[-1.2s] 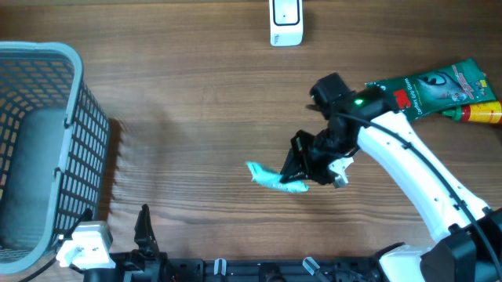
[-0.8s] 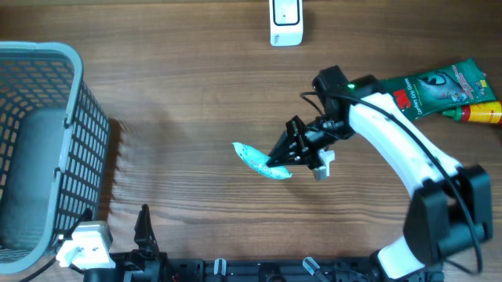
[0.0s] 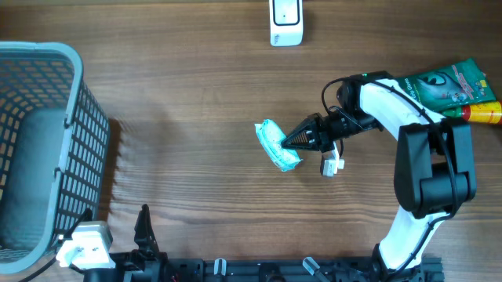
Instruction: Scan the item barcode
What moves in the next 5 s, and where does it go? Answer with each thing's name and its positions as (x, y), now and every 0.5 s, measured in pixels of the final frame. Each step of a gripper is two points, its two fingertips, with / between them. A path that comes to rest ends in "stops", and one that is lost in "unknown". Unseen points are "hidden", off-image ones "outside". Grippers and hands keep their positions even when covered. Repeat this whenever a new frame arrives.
small teal wipes packet: (278, 145) (276, 105) (275, 60) (280, 28) (334, 65) (470, 134) (474, 149) stops
robot's right gripper: (283, 144)/(283, 145) (282, 128)/(282, 129) (289, 62)/(289, 62) (282, 24)/(282, 25) (368, 58)/(369, 59) (480, 128)/(481, 138) (433, 53)/(447, 88) (420, 91)/(457, 115) (367, 120)/(409, 105) (378, 139)/(414, 133) (368, 142)/(407, 144)

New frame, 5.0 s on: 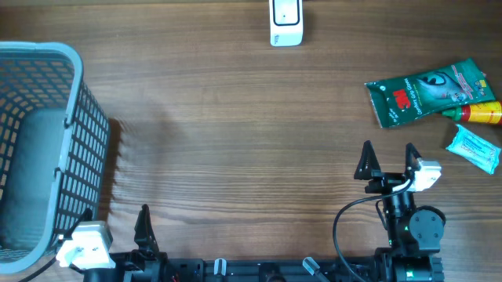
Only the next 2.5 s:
robot's left gripper: (91, 208)/(145, 205) (91, 208)/(145, 205) (102, 201)/(154, 200) (129, 143)/(173, 147) (126, 151)/(168, 148) (126, 151)/(168, 148)

